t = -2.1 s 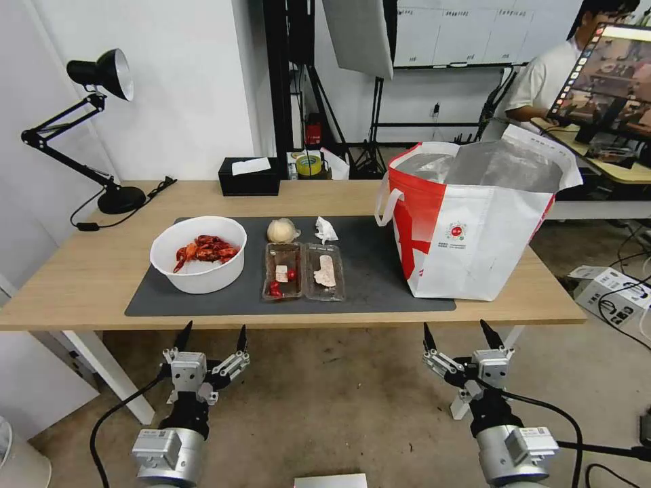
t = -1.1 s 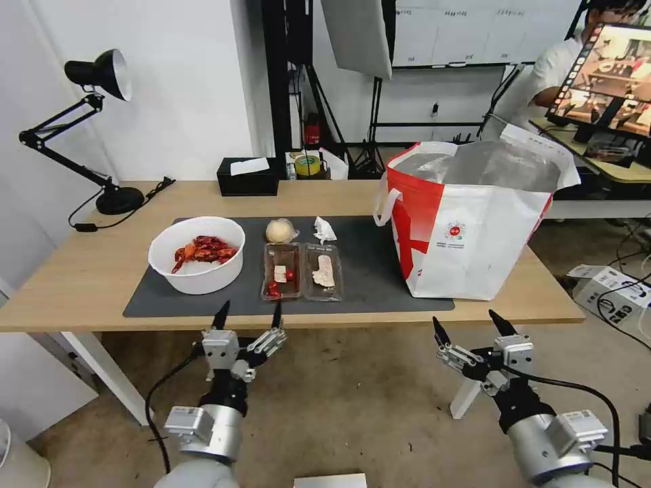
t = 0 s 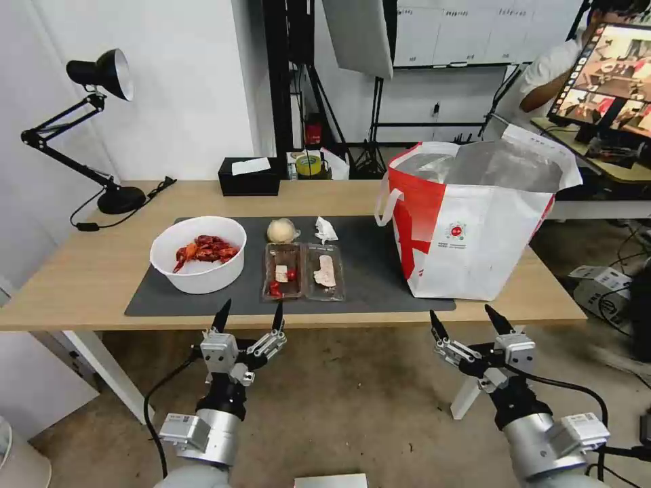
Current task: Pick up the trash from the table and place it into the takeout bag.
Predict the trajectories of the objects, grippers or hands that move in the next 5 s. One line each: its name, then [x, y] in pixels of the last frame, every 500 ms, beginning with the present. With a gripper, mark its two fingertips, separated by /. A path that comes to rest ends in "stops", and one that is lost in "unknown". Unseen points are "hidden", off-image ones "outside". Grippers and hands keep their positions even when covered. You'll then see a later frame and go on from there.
robot's left gripper: [229, 304]/[282, 305] [215, 301]/[269, 303] [212, 302]/[265, 305] [206, 309]/[259, 311] [205, 319]/[257, 320] [207, 321]/[258, 323] [208, 319]/[258, 320] stops
robot's right gripper: [486, 309]/[432, 314] [462, 309]/[424, 296] [416, 304]/[405, 276] [378, 295]/[374, 259] [339, 302]/[338, 264] [327, 307]/[327, 269] [323, 302]/[323, 265] stops

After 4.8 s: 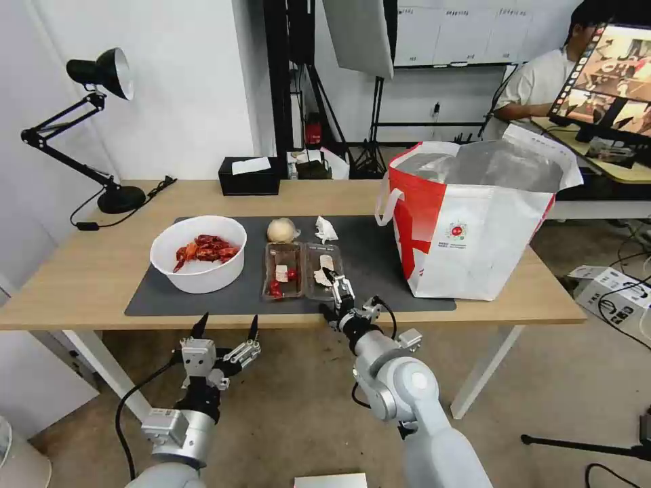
clear plastic clamshell box: [303, 271] [303, 271] [303, 271] [303, 271] [303, 271] [303, 268] [297, 268] [290, 268] [283, 269] stops
robot's right gripper: [321, 305]/[323, 269] [320, 303]/[322, 268] [320, 304]/[321, 268] [320, 301]/[321, 266] [323, 298]/[324, 262] [323, 295]/[325, 259] [325, 283]/[324, 248] [313, 266]/[307, 231] [286, 276]/[267, 243] [311, 213]/[286, 216] [287, 231]/[281, 236]

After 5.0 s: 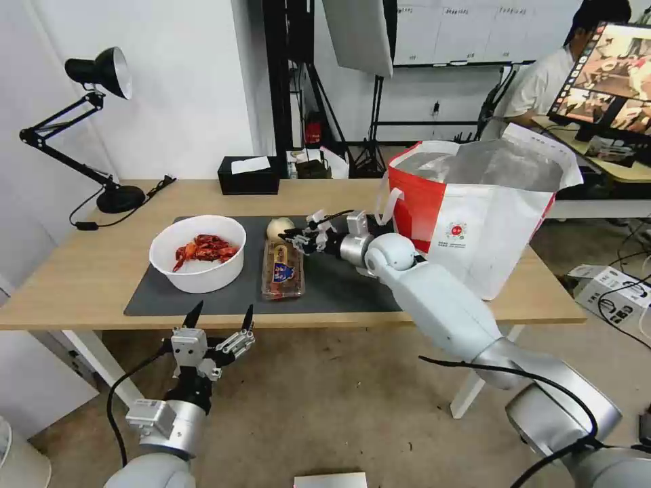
robot's left gripper: [201, 305]/[252, 307] [204, 307]/[255, 309] [204, 305]/[255, 307] [206, 303]/[257, 305] [235, 287]/[275, 287] [259, 281]/[283, 264] [260, 284]/[284, 267] [253, 284]/[278, 267] [258, 292]/[285, 276] [266, 293]/[291, 275] [276, 290]/[290, 281]
robot's right gripper: [287, 231]/[281, 236] [276, 238]/[276, 238] [276, 249]/[276, 249] [278, 249]/[278, 249] [281, 242]/[281, 242] [276, 242]/[276, 242] [277, 250]/[277, 250] [278, 253]/[277, 253] stops

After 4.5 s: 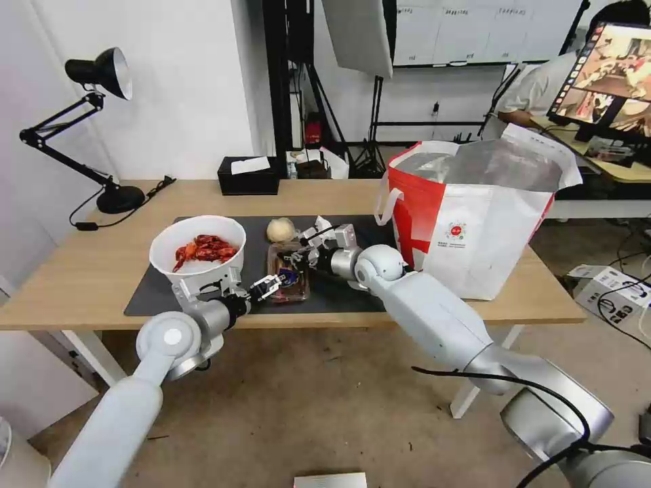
clear plastic clamshell box: [288, 272] [289, 273] [290, 273] [290, 266] [287, 244] [304, 204] [335, 153] [371, 113] [430, 115] hidden hidden
robot's left gripper: [266, 293]/[291, 275] [276, 290]/[290, 281] [282, 286]/[282, 286] [281, 281]/[281, 281] [275, 259]/[275, 259] [279, 208]/[279, 208] [312, 167]/[312, 167] [361, 133]/[362, 133] [405, 130]/[405, 130] [446, 151]/[448, 152] [426, 151]/[453, 155]
robot's right gripper: [280, 257]/[280, 257] [281, 255]/[280, 255] [280, 256]/[280, 256] [288, 232]/[288, 232] [353, 236]/[336, 242] [410, 276]/[369, 290] [442, 318]/[396, 326] [440, 337]/[394, 343] [441, 341]/[394, 346] [442, 343]/[396, 348] [437, 345]/[391, 349]

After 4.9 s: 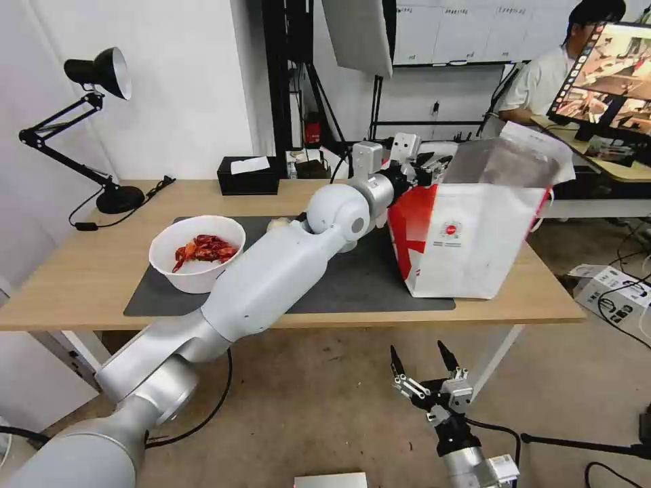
robot's left gripper: [431, 154]/[453, 158] [378, 134]/[424, 142] [289, 202]/[331, 219] [232, 258]/[276, 272] [188, 309]/[234, 318] [173, 334]/[221, 340] [174, 332]/[221, 338] [180, 328]/[227, 335] [179, 326]/[227, 333] [176, 325]/[223, 332] [175, 324]/[222, 330]
robot's right gripper: [438, 344]/[393, 349] [435, 342]/[388, 347] [439, 334]/[391, 340] [452, 333]/[403, 336] [453, 339]/[404, 342] [434, 338]/[389, 349] [430, 333]/[387, 344] [392, 289]/[354, 305] [358, 253]/[319, 263] [342, 220]/[304, 225] [344, 221]/[309, 223]

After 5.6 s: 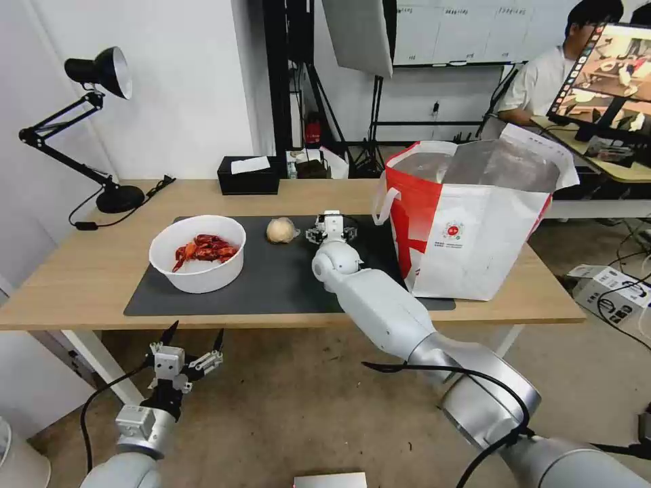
crumpled white tissue: [325, 230] [325, 230] [325, 226] [327, 203] [389, 143] [436, 137] hidden hidden hidden hidden hidden
robot's left gripper: [176, 324]/[223, 331] [179, 324]/[226, 330] [186, 323]/[233, 331] [187, 324]/[233, 331] [186, 320]/[233, 326] [191, 323]/[238, 329] [193, 320]/[239, 326] [193, 318]/[239, 325] [193, 320]/[240, 327] [196, 324]/[242, 331] [197, 328]/[243, 335]
robot's right gripper: [349, 227]/[315, 228] [344, 230]/[320, 230] [332, 229]/[328, 229] [329, 206]/[329, 206] [397, 147]/[397, 147] [434, 141]/[434, 141] [469, 143]/[443, 141] [471, 142]/[421, 138] [422, 210]/[381, 224] [449, 311]/[406, 325] [450, 336]/[406, 346]

